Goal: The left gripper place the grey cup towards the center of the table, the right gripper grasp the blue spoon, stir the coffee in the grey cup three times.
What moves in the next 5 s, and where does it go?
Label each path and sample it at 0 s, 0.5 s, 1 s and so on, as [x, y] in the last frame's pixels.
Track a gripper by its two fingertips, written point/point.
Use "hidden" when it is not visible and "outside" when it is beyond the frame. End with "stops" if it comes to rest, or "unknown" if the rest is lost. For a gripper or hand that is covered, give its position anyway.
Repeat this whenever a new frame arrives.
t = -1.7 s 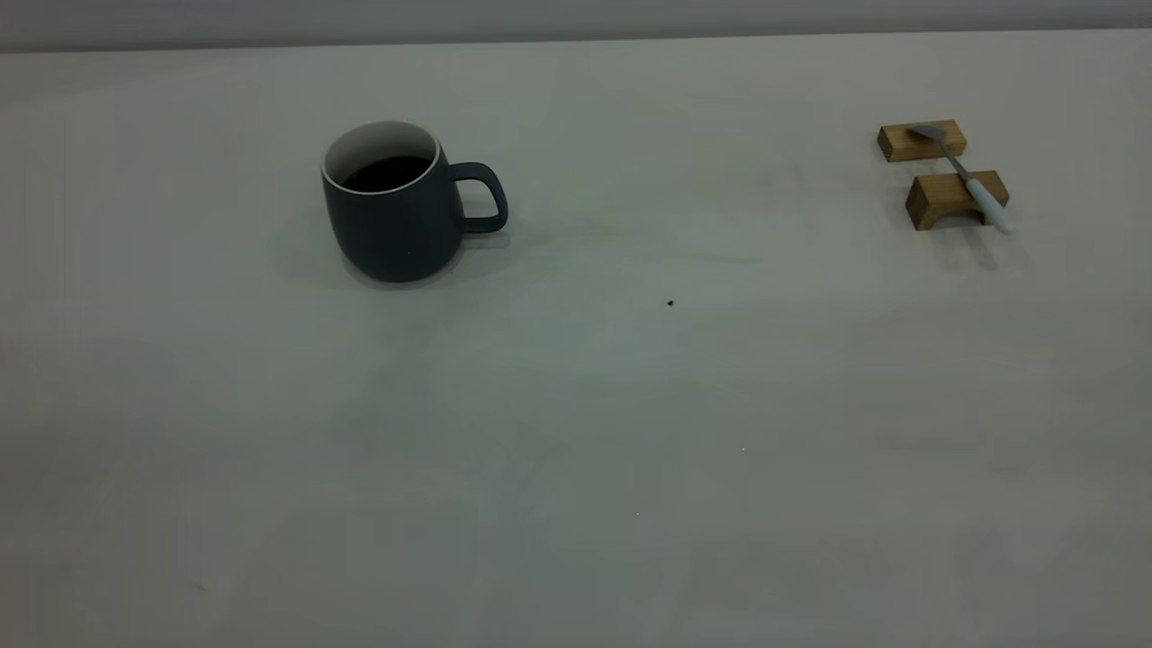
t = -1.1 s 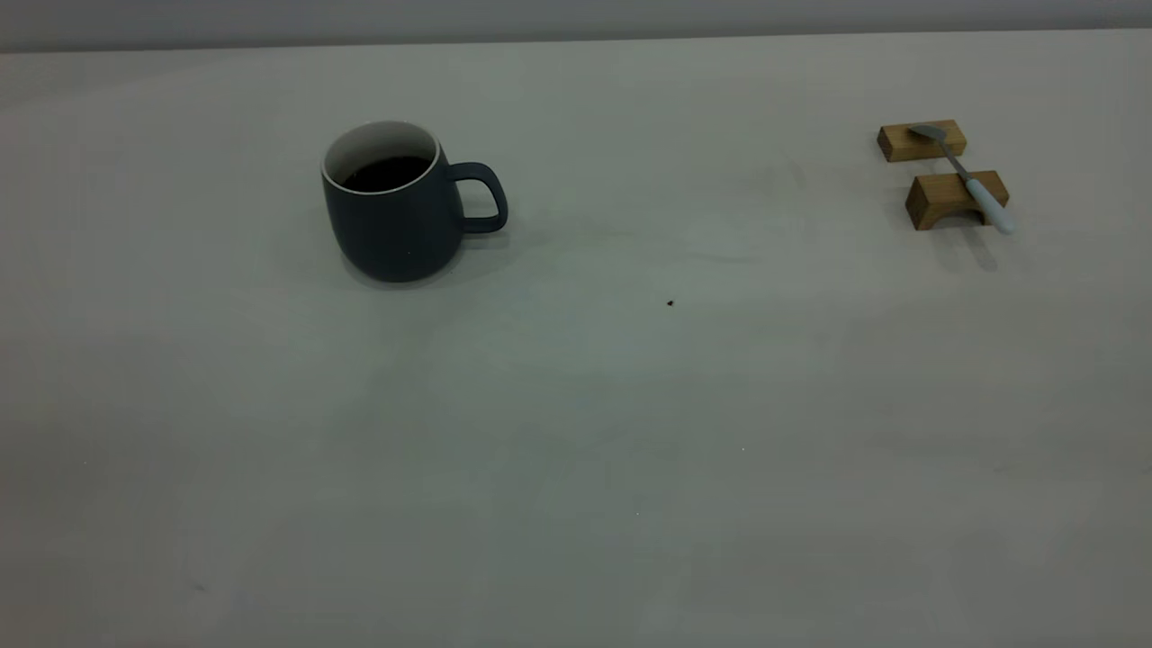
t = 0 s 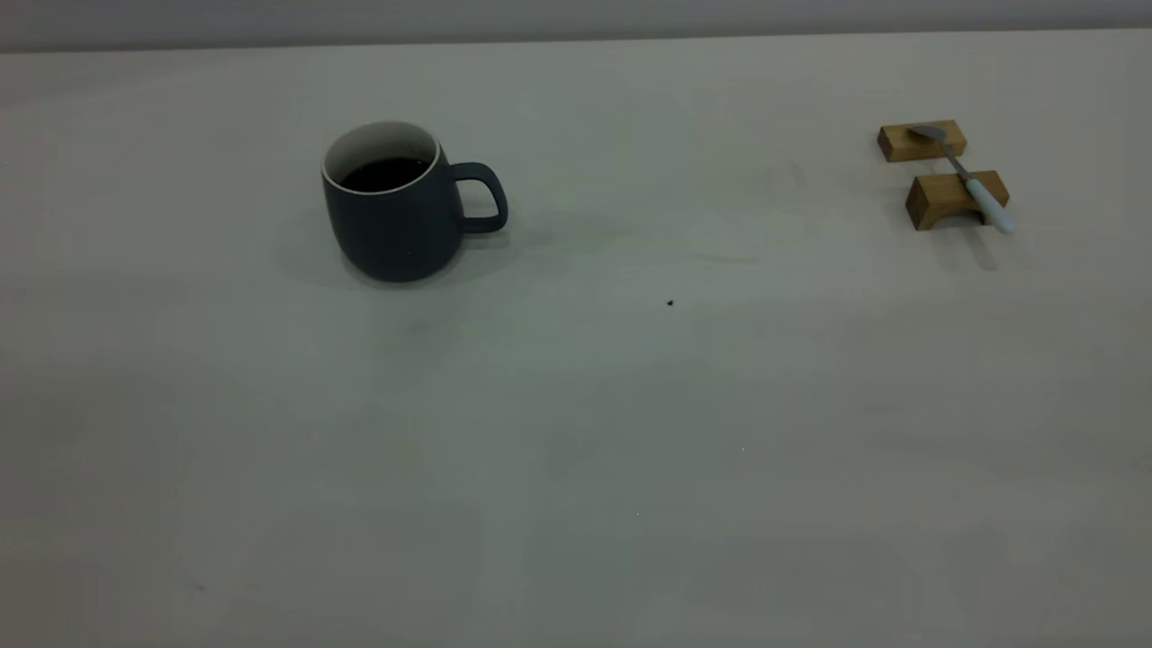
dark grey cup of coffee: [407, 202] [407, 202] [407, 202] [407, 202] [419, 200] [497, 194] [615, 188] [682, 188] [695, 189] stops
robot's left gripper: outside outside outside [180, 60]/[207, 108] [323, 159]/[315, 213] [399, 180]/[392, 235] [533, 161]/[535, 219] [617, 158]/[621, 218] outside/[475, 34] outside outside

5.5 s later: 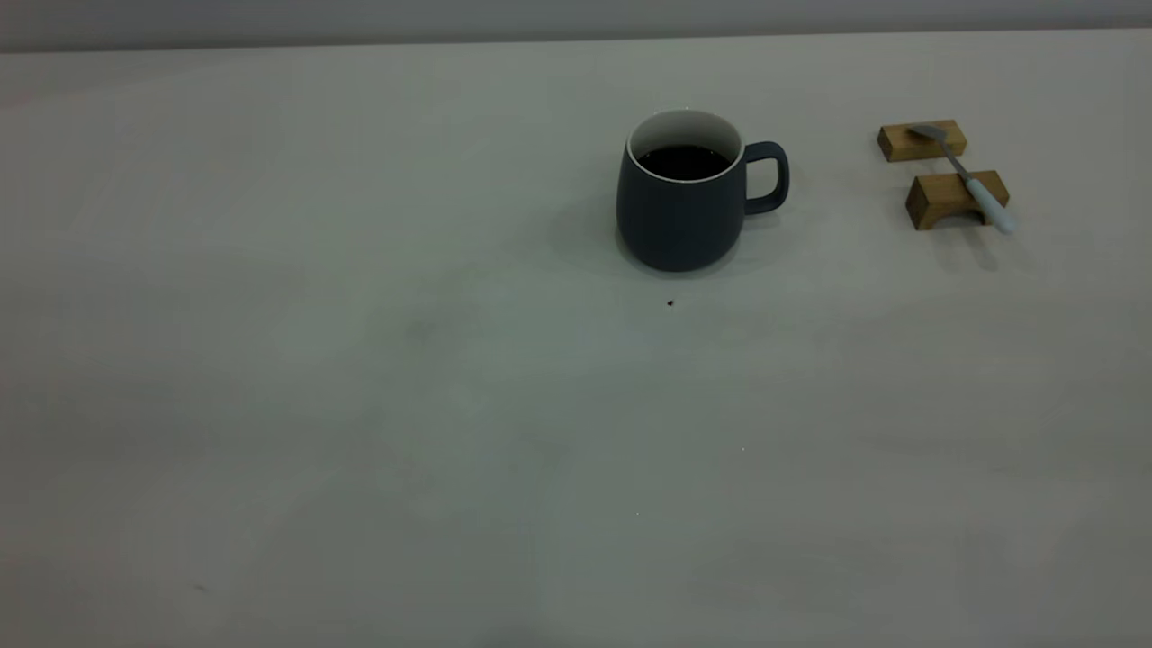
robot's right gripper: outside outside outside outside outside outside [1017, 90]/[1105, 88] [978, 136]/[1054, 129] [962, 207]/[1031, 201] [943, 239]/[1010, 235] [956, 234]/[993, 231]

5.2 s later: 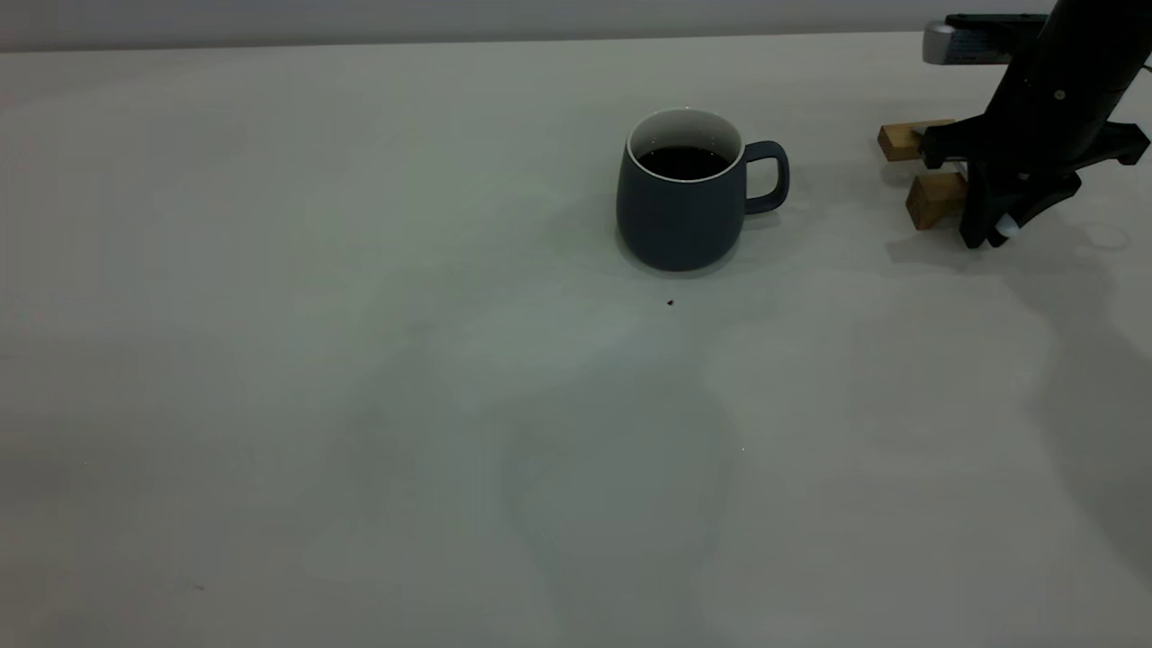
blue-handled spoon: [965, 178] [894, 74] hidden hidden hidden [708, 80] [714, 93] [720, 106] [724, 109] [727, 112] [702, 115]
robot's right gripper: [970, 237]/[984, 236] [978, 115]/[993, 115] [733, 26]/[743, 43] outside outside [668, 33]/[666, 42] [613, 45]/[610, 53] [691, 55]/[690, 66] [652, 90]/[653, 101] [665, 46]/[663, 56] [722, 93]/[723, 104]

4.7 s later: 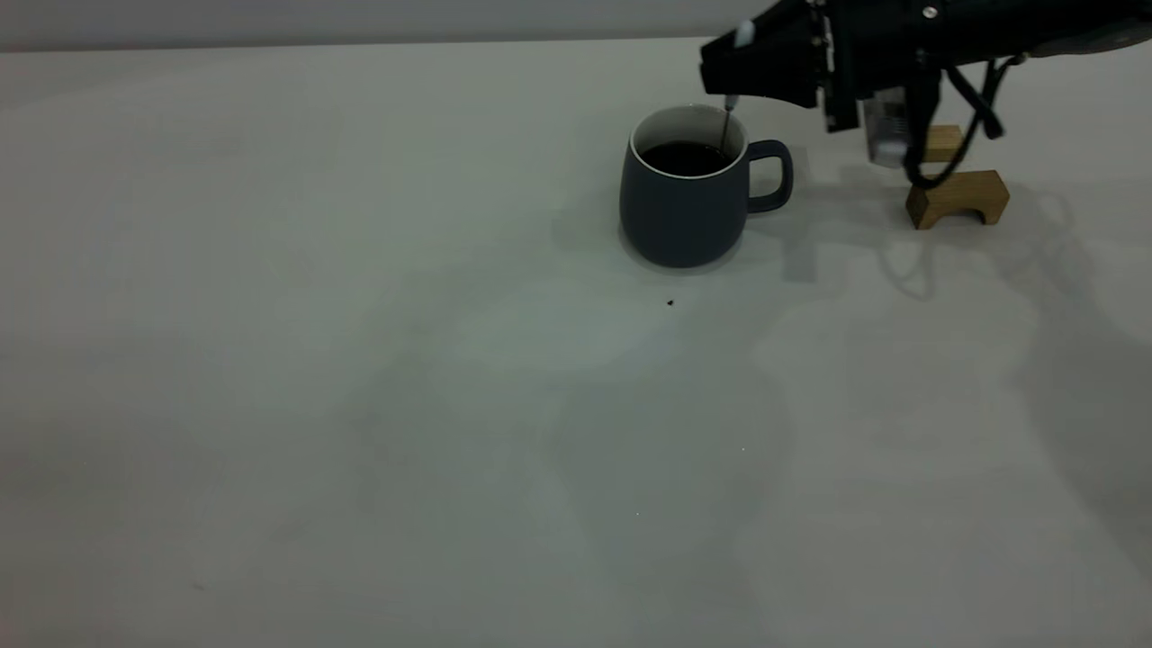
blue-handled spoon: [729, 113] [681, 117] [686, 120] [731, 122] [708, 129] [707, 137] [720, 140] stops
robot's right gripper: [707, 64]/[707, 75] [672, 100]/[673, 112] [660, 51]/[658, 61] [727, 85]/[728, 97] [666, 96]/[667, 108] [679, 93]/[681, 109] [741, 124]/[805, 199] outside/[1120, 5] outside outside outside

